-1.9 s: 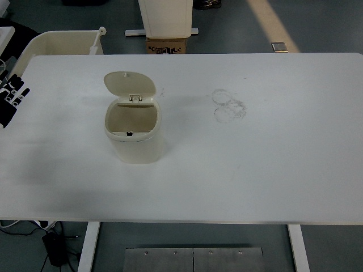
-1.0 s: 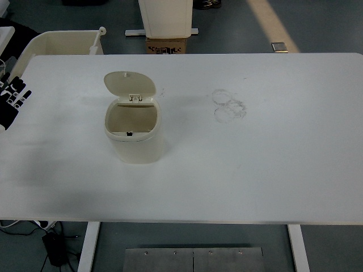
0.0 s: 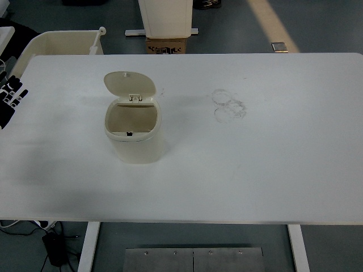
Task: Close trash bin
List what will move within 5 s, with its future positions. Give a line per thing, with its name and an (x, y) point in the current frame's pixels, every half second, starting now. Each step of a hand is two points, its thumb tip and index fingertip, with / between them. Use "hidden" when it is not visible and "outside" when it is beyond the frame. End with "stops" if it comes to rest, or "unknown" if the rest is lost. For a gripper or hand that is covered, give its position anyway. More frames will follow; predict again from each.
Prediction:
cream trash bin lid: (130, 84) (130, 84) (130, 84) (130, 84) (130, 84) (130, 84) (130, 84) (130, 85) (130, 90) (130, 97) (130, 104)
black and white robot hand: (19, 80)/(6, 72) (19, 80)/(6, 73) (19, 81)/(7, 73) (22, 81)/(10, 74) (29, 58)/(19, 52) (55, 43)/(43, 26) (84, 38)/(74, 11) (113, 67)/(112, 30) (124, 95)/(132, 55) (126, 116)/(141, 76) (129, 130)/(146, 90)

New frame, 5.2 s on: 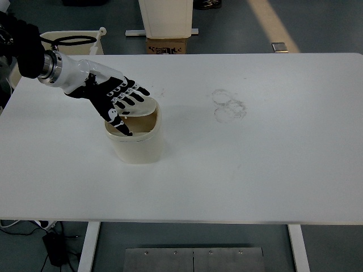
cream trash bin lid: (130, 106) (131, 112) (132, 114) stops
black and white robot hand: (132, 135)/(149, 95) (124, 143)/(147, 105) (125, 147)/(149, 110) (125, 150)/(149, 113) (124, 152)/(147, 114) (124, 152)/(147, 115) (121, 153)/(144, 116) (126, 119)/(148, 80) (134, 87)/(155, 45) outside outside

